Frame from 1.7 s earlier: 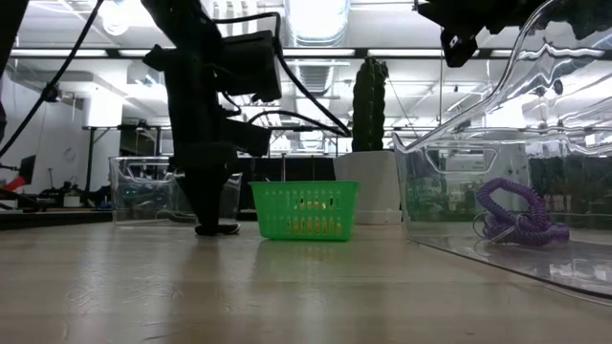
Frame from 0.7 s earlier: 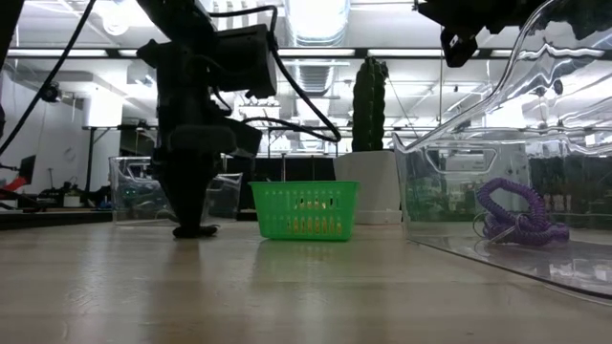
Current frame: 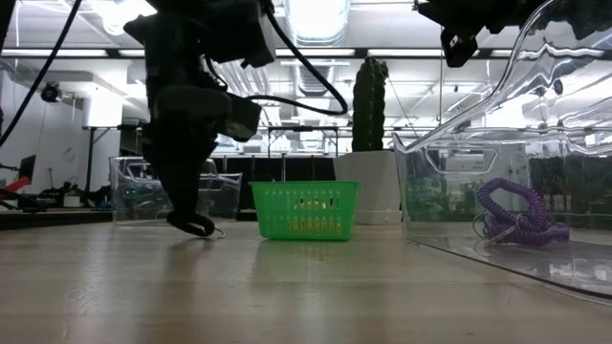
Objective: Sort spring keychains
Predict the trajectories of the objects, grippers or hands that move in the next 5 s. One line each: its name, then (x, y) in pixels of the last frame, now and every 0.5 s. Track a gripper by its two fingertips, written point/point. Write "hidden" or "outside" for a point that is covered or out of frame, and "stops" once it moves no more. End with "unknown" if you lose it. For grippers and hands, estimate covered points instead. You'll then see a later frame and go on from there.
black spring keychain: (192, 224) hidden hidden hidden hidden hidden (218, 99) (209, 127) (194, 173) (184, 202) (183, 207)
robot's left gripper: (188, 217)/(188, 217) (185, 144)/(185, 144) outside outside outside outside (232, 62)/(232, 62) (211, 128)/(211, 128) (196, 156)/(196, 156) (184, 186)/(184, 186) (181, 191)/(181, 191)

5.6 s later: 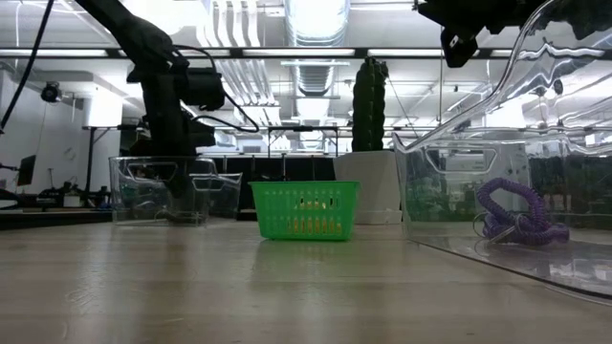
robot's left gripper: (178, 192)/(183, 192) (197, 154)/(202, 153) (199, 62)/(202, 55) outside outside (162, 4)/outside (143, 33)/(139, 23) (143, 87)/(139, 79) (143, 108)/(141, 101) (141, 91)/(137, 84) (140, 107)/(136, 100)
robot's right gripper: outside/(418, 8) outside/(417, 9) outside/(417, 10) (422, 0)/(418, 9) outside/(417, 8) outside/(417, 7) outside/(417, 8) outside/(418, 6) outside outside (490, 15)/(481, 23)

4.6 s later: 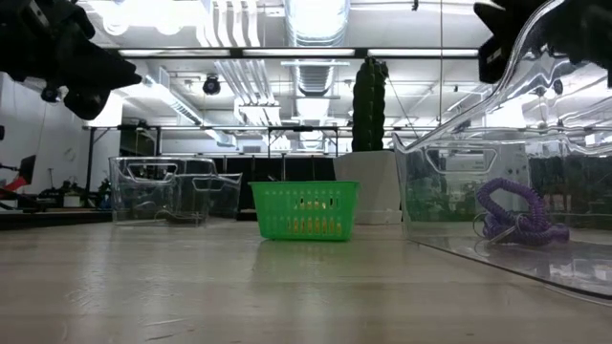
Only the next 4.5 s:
robot's left gripper: (140, 90)/(137, 83) (140, 113)/(137, 106) (144, 111)/(141, 105) (140, 118)/(137, 113) (141, 127)/(138, 123) stops
robot's right gripper: outside/(474, 4) (490, 15)/(481, 24) outside outside/(496, 8) (502, 19)/(492, 28) (502, 28)/(491, 37) stops

